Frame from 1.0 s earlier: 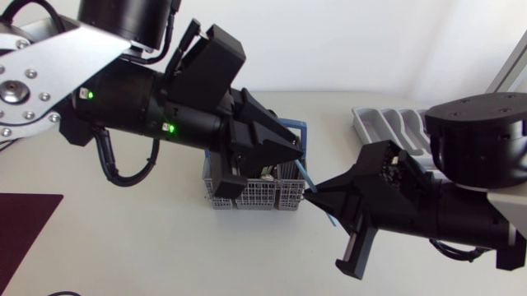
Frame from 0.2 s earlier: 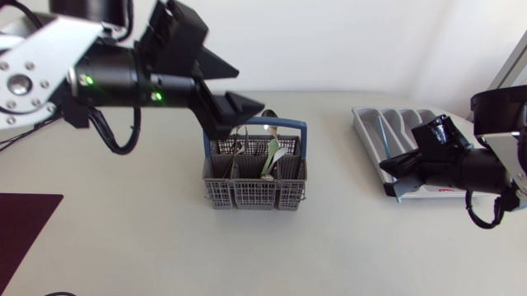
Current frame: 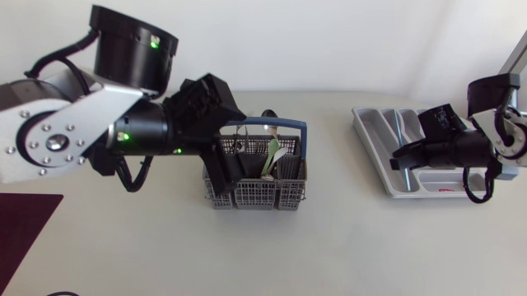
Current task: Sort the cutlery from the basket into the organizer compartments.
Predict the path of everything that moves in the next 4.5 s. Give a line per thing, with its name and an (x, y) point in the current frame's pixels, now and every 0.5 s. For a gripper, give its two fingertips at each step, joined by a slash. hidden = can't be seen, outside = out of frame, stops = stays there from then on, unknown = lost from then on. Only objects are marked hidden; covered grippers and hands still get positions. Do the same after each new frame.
light blue straw: (403, 150) (397, 146) (388, 161) stops
robot's left gripper: (246, 125)/(262, 168) (252, 158)/(255, 203) (265, 168)/(264, 207) (269, 170)/(269, 194) (267, 172)/(267, 187) (267, 168)/(267, 182) (271, 163)/(271, 179) (278, 156)/(282, 180) (272, 163)/(281, 187) (271, 161)/(282, 184)
robot's right gripper: (393, 156)/(394, 156) (392, 151)/(392, 151) (386, 164)/(390, 164) (388, 160)/(411, 159) (382, 158)/(411, 155) (378, 160)/(407, 155) (375, 160)/(404, 155) (367, 165)/(396, 158) (367, 168)/(396, 160) (367, 169)/(396, 161)

